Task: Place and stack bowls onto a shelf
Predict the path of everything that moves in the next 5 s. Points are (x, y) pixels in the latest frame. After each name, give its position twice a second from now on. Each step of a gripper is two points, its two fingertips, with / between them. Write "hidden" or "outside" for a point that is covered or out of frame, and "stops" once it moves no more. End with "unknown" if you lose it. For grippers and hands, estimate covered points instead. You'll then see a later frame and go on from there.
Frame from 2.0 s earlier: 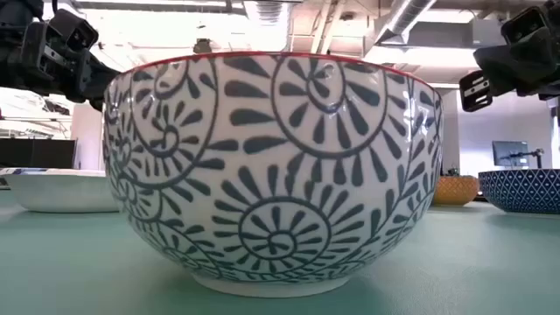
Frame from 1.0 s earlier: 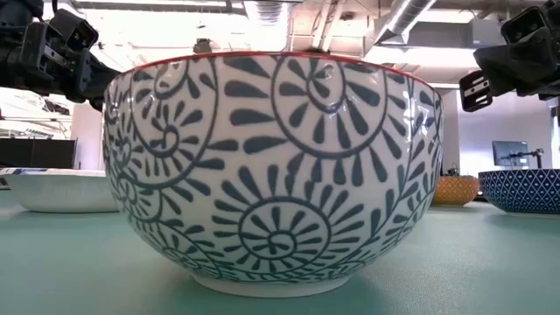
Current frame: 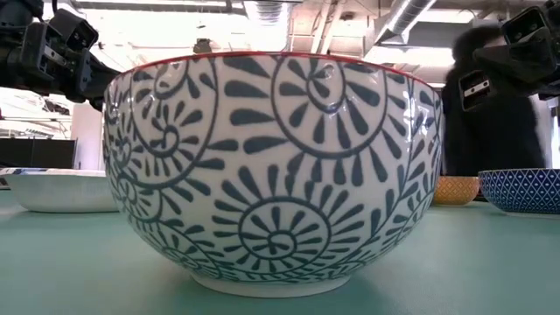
orange patterned bowl: (452, 190) (452, 190) (452, 190) (452, 190) (452, 190) (452, 190) (452, 190) (452, 190) (448, 187) (421, 115) hidden
robot's left gripper: (143, 86)/(143, 86) (146, 61)/(146, 61) (150, 65)/(150, 65) (165, 97)/(164, 96) (182, 85)/(185, 81) (192, 88)/(196, 85) (193, 90)/(196, 88) stops
robot's right gripper: (478, 57)/(474, 59) (468, 61)/(465, 63) (440, 57)/(439, 59) (432, 89)/(433, 91) (457, 109)/(471, 115) (467, 169)/(486, 172) (460, 175)/(479, 178) (466, 196)/(484, 198) (460, 191)/(463, 192) (456, 107)/(459, 107) (365, 90)/(367, 90)

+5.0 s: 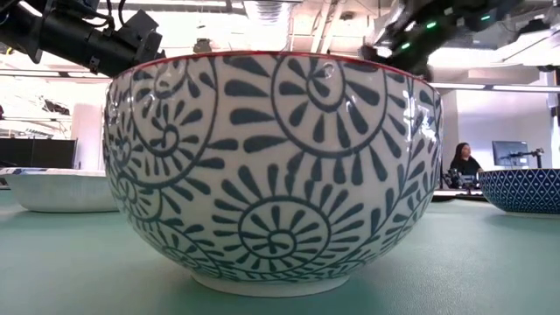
robot's left gripper: (191, 93)/(195, 90) (189, 101)/(192, 98) (189, 101)/(192, 99) (189, 101)/(192, 99) (189, 101)/(192, 99) (189, 101)/(192, 99) (190, 99)/(194, 96) (194, 90)/(195, 84) (195, 70)/(195, 62) (194, 67)/(194, 57) (193, 71)/(193, 62)
robot's right gripper: (365, 90)/(367, 90) (347, 138)/(349, 137) (353, 160)/(355, 160) (357, 165)/(364, 162) (349, 159)/(358, 154) (331, 103)/(340, 101) (350, 84)/(355, 88) (429, 75)/(426, 80) (495, 134)/(501, 135) (490, 149)/(495, 146) (489, 157)/(494, 153)

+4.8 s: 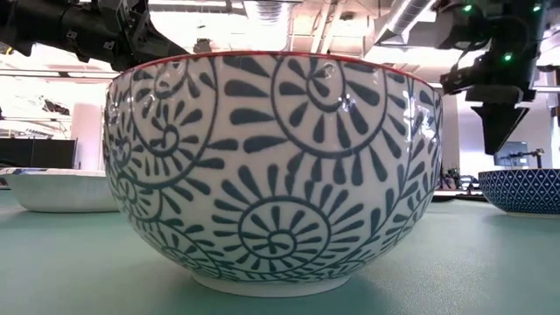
dark blue patterned bowl: (534, 192) (534, 192) (534, 192) (534, 192) (534, 192) (519, 190) (500, 188) (470, 185) (405, 179) hidden hidden
robot's left gripper: (193, 69)/(193, 60) (191, 79)/(191, 70) (191, 80)/(192, 73) (199, 57)/(203, 53) (203, 48)/(205, 38) (204, 47)/(205, 36) (198, 48)/(200, 36) (207, 30)/(210, 20) (211, 39)/(214, 30) (229, 59)/(237, 44) (261, 65)/(275, 56)
robot's right gripper: (491, 155)/(495, 152) (485, 158)/(489, 155) (483, 175)/(481, 172) (516, 174)/(509, 171) (513, 160)/(507, 163) (510, 193)/(503, 193) (496, 194)/(495, 195) (436, 188)/(435, 189) (395, 173)/(397, 174) (332, 109)/(334, 110) (321, 91)/(323, 92)

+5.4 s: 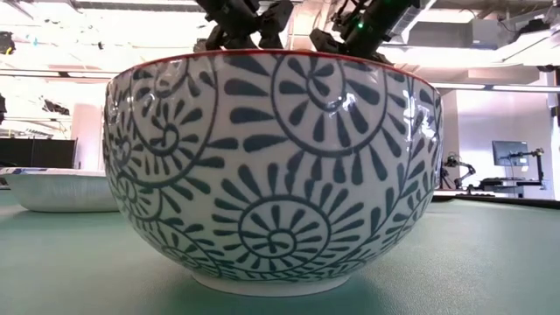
robot's left gripper: (268, 61)/(283, 59) (274, 55)/(284, 52) (281, 51)/(290, 47) (285, 51)/(294, 47) (287, 54)/(295, 50) (289, 58)/(297, 53) (285, 64)/(293, 61) (263, 68)/(270, 67) (254, 70)/(260, 69) (262, 74)/(266, 71) (269, 76)/(270, 72)
robot's right gripper: (323, 85)/(325, 86) (324, 81)/(326, 82) (341, 109)/(343, 109) (357, 147)/(358, 147) (360, 143)/(361, 143) (371, 156)/(371, 156) (365, 136)/(370, 138) (346, 143)/(353, 145) (347, 155)/(354, 157) (353, 90)/(360, 96) (510, 57)/(509, 75)

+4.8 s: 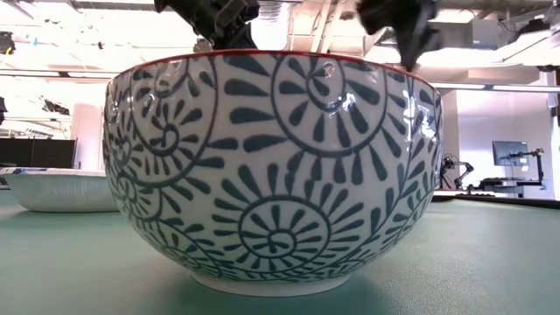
pink patterned bowl: hidden hidden hidden hidden hidden (534, 157) (470, 103) (408, 74) (360, 66) hidden hidden
robot's left gripper: (266, 75)/(267, 70) (271, 84)/(272, 79) (269, 85)/(271, 80) (276, 77)/(278, 72) (276, 77)/(279, 71) (278, 76)/(280, 71) (279, 77)/(281, 73) (288, 63)/(291, 58) (284, 69)/(287, 64) (271, 85)/(275, 81) (265, 90)/(270, 86)
robot's right gripper: (413, 66)/(419, 76) outside outside outside outside outside (459, 119)/(460, 120) (411, 88)/(412, 89) (359, 70)/(360, 71) (364, 103)/(365, 104) (364, 128)/(364, 127)

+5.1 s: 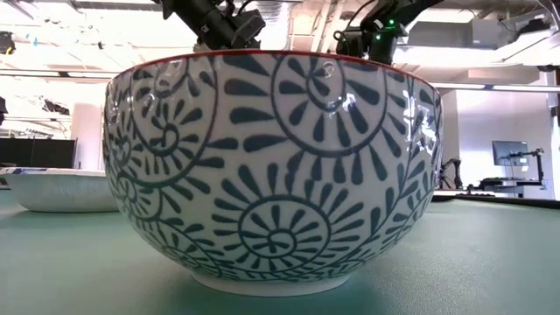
robot's left gripper: (266, 90)/(271, 86) (266, 90)/(271, 85) (267, 88)/(272, 84) (257, 83)/(263, 79) (250, 85)/(256, 81) (237, 81)/(242, 77) (172, 111)/(179, 111) (141, 139)/(151, 138) (110, 163)/(127, 164) (121, 164)/(140, 163) (133, 161)/(146, 157)
robot's right gripper: (366, 128)/(366, 128) (363, 131)/(364, 130) (362, 130)/(364, 130) (356, 122)/(360, 123) (351, 139)/(353, 139) (339, 112)/(342, 113) (340, 95)/(343, 97) (334, 90)/(337, 93) (338, 92)/(341, 95) (323, 79)/(327, 84) (306, 82)/(310, 90)

